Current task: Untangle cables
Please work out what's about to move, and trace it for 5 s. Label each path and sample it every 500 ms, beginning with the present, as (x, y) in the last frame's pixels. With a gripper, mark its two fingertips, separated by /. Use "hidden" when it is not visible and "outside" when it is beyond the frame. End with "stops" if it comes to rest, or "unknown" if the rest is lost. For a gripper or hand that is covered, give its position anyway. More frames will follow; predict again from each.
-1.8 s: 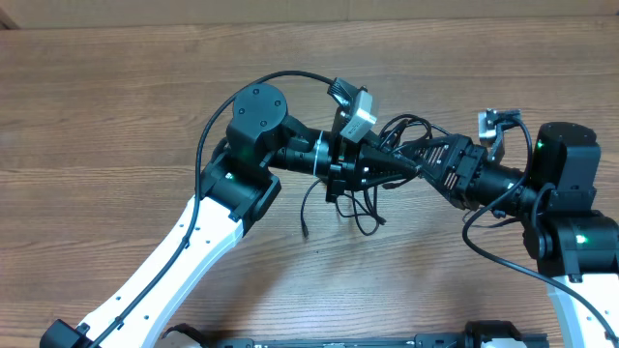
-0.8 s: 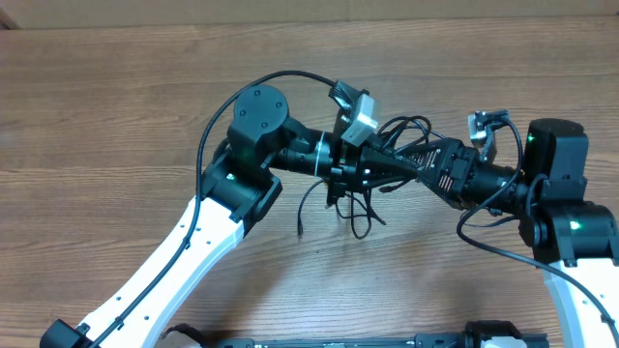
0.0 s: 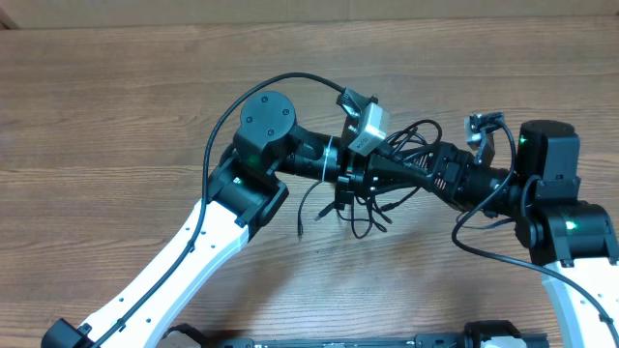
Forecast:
black cable with silver plugs: (389, 170) (391, 176) (391, 178) (393, 178) (400, 178) (407, 179) (408, 172) (422, 212) (434, 179) (445, 146) (452, 189)
thin black USB cable: (352, 190) (353, 195) (354, 197) (358, 197) (369, 195) (380, 194) (387, 192) (391, 212) (389, 213) (389, 209) (399, 215)
thin black USB cable: (379, 184) (381, 189) (382, 191) (386, 191) (396, 190) (405, 189) (408, 185) (418, 216) (426, 222) (430, 220) (430, 220)
robot's left gripper: (426, 180)/(426, 180) (435, 187)/(435, 187) (435, 186)/(435, 187) (436, 181)/(436, 181) (447, 188)/(447, 188) (400, 151)/(400, 151) (387, 138)/(387, 138) (329, 113)/(342, 120) (312, 163)/(342, 175) (294, 169)/(331, 181) (276, 171)/(320, 177)
robot's right gripper: (394, 161)/(416, 175) (383, 175)/(402, 184) (390, 182)/(391, 182) (383, 183)/(392, 188) (389, 187)/(389, 187) (447, 196)/(447, 196) (490, 198)/(490, 198) (467, 195)/(467, 195) (439, 118)/(439, 118) (511, 24)/(511, 24) (452, 106)/(507, 125)

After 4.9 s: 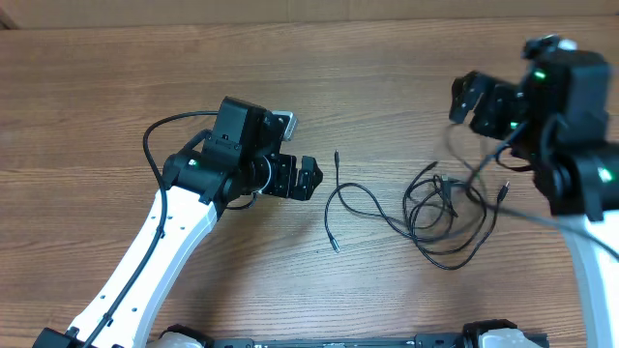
black cable with silver plugs: (453, 189) (449, 191) (448, 191) (448, 190) (440, 184) (439, 184) (437, 179) (438, 148) (495, 105) (526, 101) (503, 97)
thin black USB cable: (399, 215) (399, 215) (399, 215) (399, 215) (397, 213) (397, 213) (397, 213) (397, 211) (423, 177) (442, 144) (430, 135)
thin black USB cable: (430, 220) (430, 220) (430, 220) (430, 220) (428, 218) (428, 218) (429, 219) (428, 218) (437, 188) (446, 159) (443, 153)
robot's right gripper: (456, 92)/(512, 109) (447, 148)/(500, 168) (420, 153)/(457, 181) (426, 159)/(461, 183) (441, 175)/(442, 175) (423, 166)/(450, 189) (429, 171)/(437, 178) (456, 55)/(456, 55) outside outside outside

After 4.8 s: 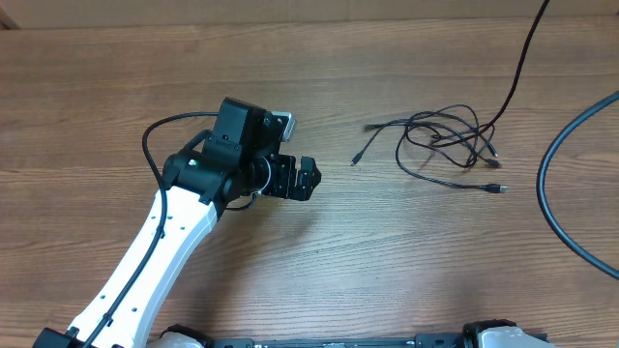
black cable with silver plugs: (503, 97) (503, 97) (497, 97) (470, 97) (392, 89) (290, 115) (277, 126) (295, 140) (290, 160) (292, 176) (321, 187)
thin black USB cable: (430, 135) (430, 135) (430, 135) (431, 136) (404, 161) (371, 178) (358, 186) stops
thin black USB cable: (443, 153) (443, 153) (443, 153) (443, 154) (433, 175) (402, 185) (390, 189) stops
robot's left gripper: (275, 171)/(319, 177) (325, 107)/(362, 131) (420, 123)/(436, 164) (473, 147)/(478, 158) (398, 35)/(398, 35) (332, 43)/(332, 43) (297, 23)/(297, 23) (292, 49)/(292, 49) (313, 73)/(313, 73) (327, 127)/(327, 127) (310, 151)/(310, 152)
robot's right gripper: outside outside outside outside outside (444, 76)/(504, 71) (392, 130)/(418, 82) (378, 131)/(390, 84) (348, 163)/(343, 99) (324, 166)/(316, 105) (321, 156)/(313, 93)

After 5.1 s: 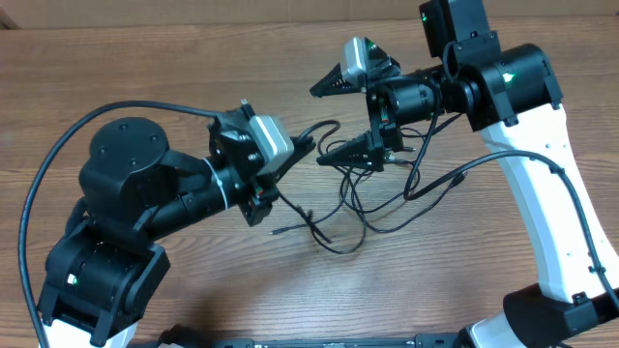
black cable with silver plugs: (327, 189) (321, 155) (329, 150) (323, 138) (339, 106) (501, 131) (602, 153) (606, 176) (602, 193) stops
robot's left gripper: (311, 143)/(311, 143) (322, 90)/(322, 90) (316, 64)/(316, 64) (302, 43)/(302, 43) (299, 53)/(339, 52) (279, 125)/(334, 130) (271, 144)/(327, 149) (270, 151)/(326, 156) (280, 152)/(335, 154) (292, 158)/(343, 162) (218, 164)/(278, 192)
robot's right gripper: (321, 158)/(313, 96) (313, 177)/(294, 114) (310, 179)/(291, 117) (303, 162)/(295, 135) (344, 73)/(344, 73) outside outside outside outside (556, 66)/(587, 103) (449, 97)/(490, 115)

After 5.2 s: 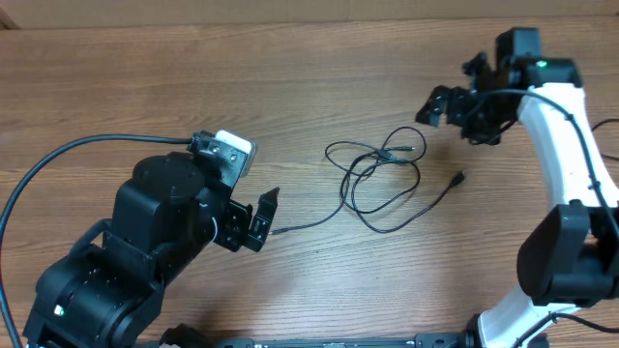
thin black USB cable: (358, 186) (358, 186) (358, 187) (358, 188) (341, 191) (329, 193) (329, 193) (329, 193) (330, 196) (333, 201) (339, 201)
thin black USB cable: (390, 189) (390, 189) (390, 189) (390, 190) (372, 192) (358, 193) (358, 193) (358, 193) (360, 194) (366, 195) (374, 195)
robot's left gripper: (216, 163)/(276, 192) (217, 166)/(275, 195) (165, 188)/(233, 213) stops
robot's right gripper: (416, 121)/(456, 134) (367, 155)/(404, 160) (319, 162)/(354, 148) (329, 174)/(329, 174) (340, 80)/(340, 80) (357, 87)/(407, 58) (335, 157)/(370, 139) (302, 199)/(329, 177) (307, 213)/(307, 213) (339, 156)/(339, 156) (399, 147)/(400, 147)

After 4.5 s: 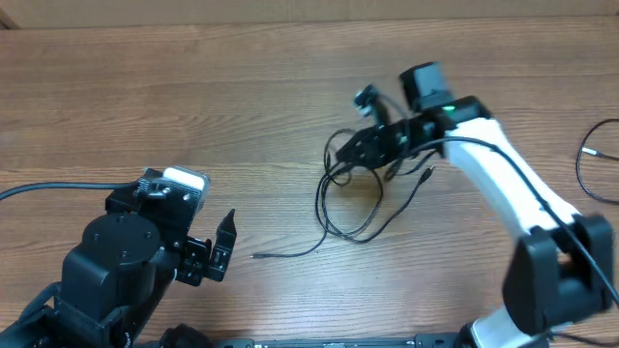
thin black USB cable: (333, 201) (339, 201) (339, 201) (338, 201) (336, 201) (333, 202) (330, 203) (330, 203) (331, 203) (331, 203) (344, 158)
thin black USB cable: (366, 195) (374, 195) (374, 195) (373, 195) (372, 195) (368, 196) (364, 197) (364, 198) (364, 199) (364, 199) (374, 157)
robot's right gripper: (339, 156)/(339, 156) (399, 147)/(400, 147) (351, 183)/(380, 177) (326, 186)/(362, 187) (318, 191)/(346, 196) (312, 197)/(325, 198) (316, 194)/(321, 194) (337, 209)/(372, 214) (356, 195)/(396, 204) (352, 202)/(382, 216) (336, 180)/(336, 180)

